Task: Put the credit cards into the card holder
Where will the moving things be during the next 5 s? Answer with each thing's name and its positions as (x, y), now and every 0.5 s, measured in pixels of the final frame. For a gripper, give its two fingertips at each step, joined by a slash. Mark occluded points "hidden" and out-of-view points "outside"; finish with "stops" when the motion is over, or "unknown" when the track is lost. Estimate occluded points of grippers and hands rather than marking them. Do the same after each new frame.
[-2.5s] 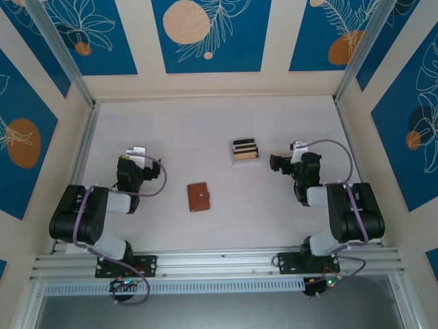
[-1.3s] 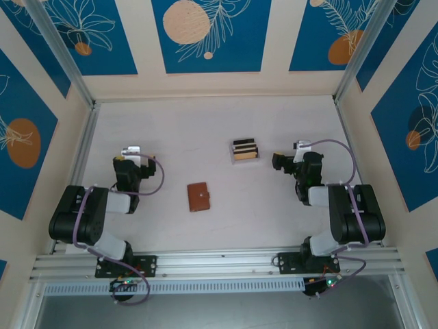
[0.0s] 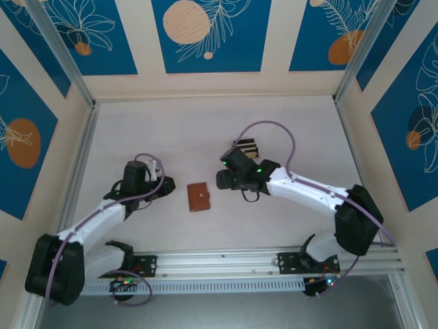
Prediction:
robot's left gripper: (174, 184)/(176, 183) (191, 189)/(191, 189) (192, 191)/(192, 191) (191, 191)/(191, 191) (191, 192)/(191, 192) (191, 193)/(191, 193) (192, 194)/(192, 194) stops
robot's right gripper: (222, 180)/(236, 178) (201, 190)/(213, 186) (196, 192)/(206, 188) (196, 193)/(206, 190) (197, 195)/(207, 191) (200, 196)/(203, 195) (222, 197)/(223, 197) (220, 193)/(227, 192) (218, 195)/(219, 195) (218, 197)/(221, 197) (212, 198)/(220, 197)

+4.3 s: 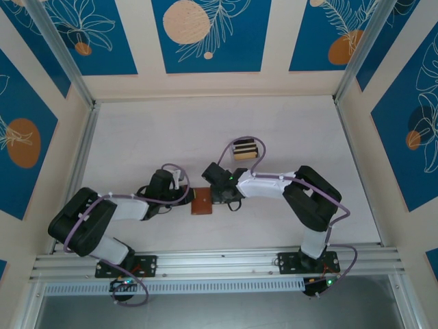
brown leather card holder: (202, 201) (202, 201) (200, 202) (200, 203) (207, 201) (211, 201) (208, 201) (205, 202) (205, 202) (207, 201) (209, 201)
robot's left gripper: (195, 194)/(195, 194) (196, 194)/(196, 194) (189, 196)/(192, 196) (186, 207)/(186, 207) (195, 207)/(195, 207) (199, 206)/(199, 206) (181, 206)/(190, 204) (171, 212)/(182, 210) (179, 211)/(185, 211) (188, 208)/(188, 208) (191, 212)/(191, 212)
robot's right gripper: (221, 197)/(221, 197) (214, 198)/(220, 197) (212, 198)/(220, 197) (208, 200)/(216, 199) (207, 196)/(215, 196) (204, 200)/(214, 199) (198, 200)/(209, 199) (194, 202)/(206, 200) (195, 203)/(207, 201) (199, 200)/(210, 199) (196, 200)/(204, 200)

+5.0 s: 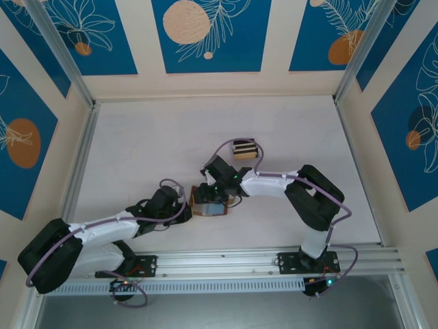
robot's left gripper: (191, 212)/(191, 212) (193, 213)/(193, 213) (193, 213)/(193, 213) (193, 214)/(193, 214) (175, 214)/(183, 212) (185, 207)/(191, 206) (196, 198)/(201, 198) (205, 196)/(207, 196) (203, 202)/(204, 202) (205, 202)/(205, 202) (207, 201)/(208, 202)
robot's right gripper: (196, 201)/(204, 200) (195, 202)/(202, 202) (203, 197)/(206, 196) (205, 201)/(209, 200) (201, 201)/(208, 200) (209, 198)/(213, 197) (212, 193)/(213, 193) (224, 195)/(225, 195) (228, 192)/(229, 192) (245, 156)/(251, 157) (259, 140)/(266, 142)

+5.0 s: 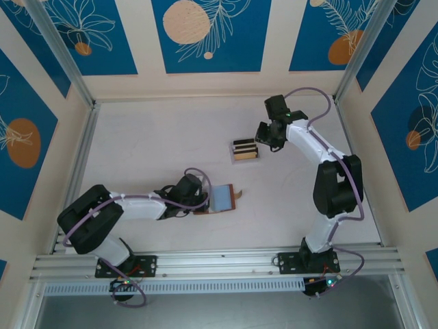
robot's right gripper: (259, 140)/(266, 142) (256, 144)/(263, 146) (255, 148)/(263, 150) (249, 151)/(257, 152) (250, 150)/(258, 151) (246, 150)/(255, 150) (242, 154)/(250, 154) (232, 148)/(244, 148) (232, 158)/(246, 155) (246, 168)/(261, 164) (252, 166)/(269, 165)

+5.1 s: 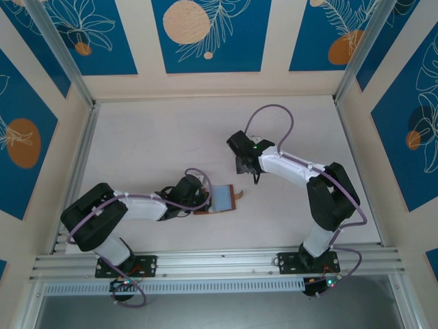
clear stand with cards: (248, 149) (250, 147) (255, 148) stops
robot's right gripper: (246, 166)/(265, 164) (242, 159)/(263, 156) (259, 165)/(280, 164) (270, 156)/(287, 159) (253, 147)/(267, 150) (253, 154)/(263, 155) (253, 154)/(261, 154) (255, 154)/(261, 154) (257, 155)/(261, 155) (255, 155)/(261, 155) (254, 152)/(260, 152)

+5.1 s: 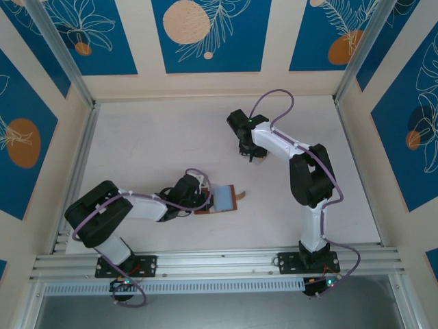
gold credit card: hidden hidden hidden hidden hidden hidden (237, 166) (223, 177) (217, 185) (214, 192) (214, 194)
robot's left gripper: (214, 200)/(214, 200) (214, 200)/(214, 200) (213, 200)/(213, 200) (213, 200)/(213, 200) (213, 200)/(213, 200) (213, 201)/(213, 201) (209, 204)/(209, 204) (205, 207)/(205, 207) (199, 208)/(200, 208) stops
robot's right gripper: (254, 152)/(259, 153) (256, 152)/(259, 153) (257, 153)/(258, 153) (261, 154)/(262, 154) (266, 154)/(267, 154) (261, 157)/(262, 157) (239, 179)/(240, 179) (228, 190)/(228, 190) (223, 195)/(223, 195) (219, 201)/(220, 201) (220, 204)/(221, 204)

